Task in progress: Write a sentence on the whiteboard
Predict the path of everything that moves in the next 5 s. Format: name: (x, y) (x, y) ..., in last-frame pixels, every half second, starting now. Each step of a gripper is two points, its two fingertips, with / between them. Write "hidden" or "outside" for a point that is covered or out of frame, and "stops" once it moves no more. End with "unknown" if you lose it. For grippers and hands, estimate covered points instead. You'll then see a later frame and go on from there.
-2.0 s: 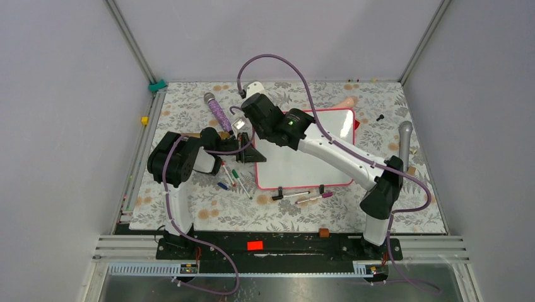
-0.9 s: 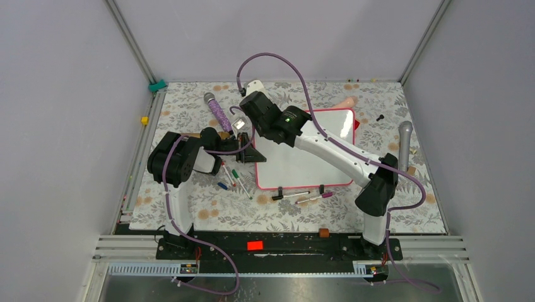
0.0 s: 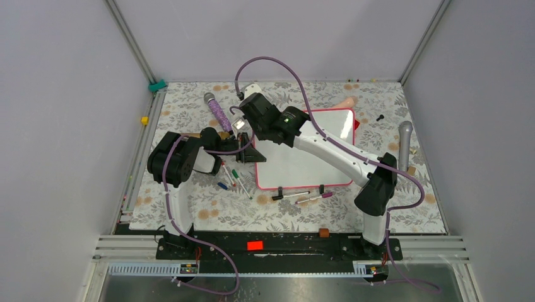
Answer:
white marker with blue tip: hidden hidden hidden hidden (272, 130) (273, 134) (273, 138) (275, 140) (284, 129) (277, 126) (266, 131)
robot's left gripper: (267, 159)/(267, 159) (267, 159)/(267, 159) (267, 159)/(267, 159) (267, 159)/(267, 159) (267, 159)/(267, 159) (267, 159)/(267, 159) (267, 159)/(267, 159) (267, 160)/(266, 163) (261, 150)/(258, 159) (228, 132)/(235, 139) (220, 169)/(233, 171)
robot's right gripper: (262, 128)/(265, 127) (268, 135)/(271, 133) (270, 133)/(272, 132) (268, 134)/(271, 132) (269, 134)/(271, 132) (268, 136)/(271, 135) (272, 144)/(275, 143) (274, 143)/(276, 141) (278, 132)/(281, 131) (274, 125)/(277, 124) (261, 133)/(262, 133)

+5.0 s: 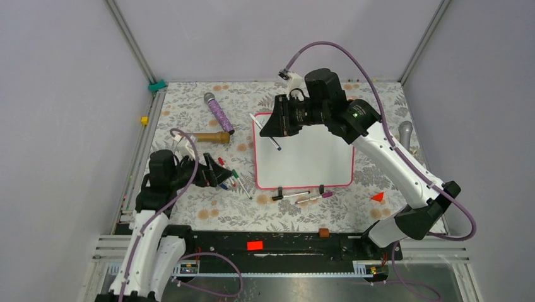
white marker with blue tip: (265, 132) (280, 125) (284, 123) (282, 125) (282, 125) hidden hidden hidden hidden hidden (285, 132)
robot's left gripper: (217, 171)/(232, 172) (211, 158)/(225, 151) (256, 115)/(259, 101) (271, 112)/(273, 100) (278, 116)/(279, 112) (278, 119)/(278, 118) (271, 111)/(270, 110) (270, 111)/(269, 109) (268, 112)/(268, 110) (233, 121)/(235, 99) (242, 144)/(256, 145)
robot's right gripper: (261, 133)/(263, 133) (276, 126)/(278, 125) (280, 123)/(282, 123) (276, 126)/(279, 125) (276, 126)/(279, 125) (276, 124)/(283, 122) (269, 115)/(281, 115) (269, 115)/(275, 115) (271, 115)/(272, 115) (282, 123)/(284, 123) (278, 132)/(279, 132)

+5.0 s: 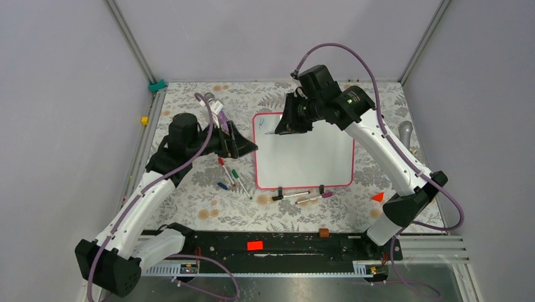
white marker with blue tip: (284, 132) (282, 133) (278, 137) (279, 136) (289, 134) (296, 134) (299, 132) (294, 130) (291, 127) stops
robot's left gripper: (244, 144)/(257, 146) (251, 142)/(267, 154) (251, 133)/(269, 144) (250, 132)/(268, 141) (245, 138)/(264, 146) (249, 163)/(266, 162) (244, 157)/(260, 159) (246, 154)/(259, 158) (251, 154)/(263, 158) (256, 156)/(267, 158) (257, 157)/(267, 159)
robot's right gripper: (277, 131)/(279, 132) (276, 133)/(277, 133) (273, 136)/(274, 136) (272, 136)/(273, 136) (282, 134)/(284, 134) (291, 134)/(293, 133) (295, 132)/(297, 132) (288, 132)/(289, 131) (285, 128)/(287, 128) stops

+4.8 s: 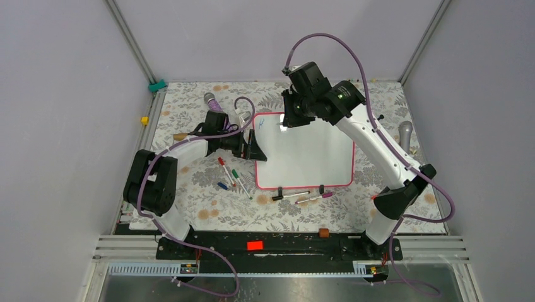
robot's right gripper: (285, 124)/(287, 123) (286, 126)/(287, 126) (286, 127)/(288, 127) (287, 127)/(288, 126) (275, 127)/(276, 126) (270, 126)/(272, 125) (270, 127)/(272, 127) (270, 129)/(272, 128) (269, 126)/(270, 125) (267, 126)/(268, 125) (264, 127)/(266, 126)

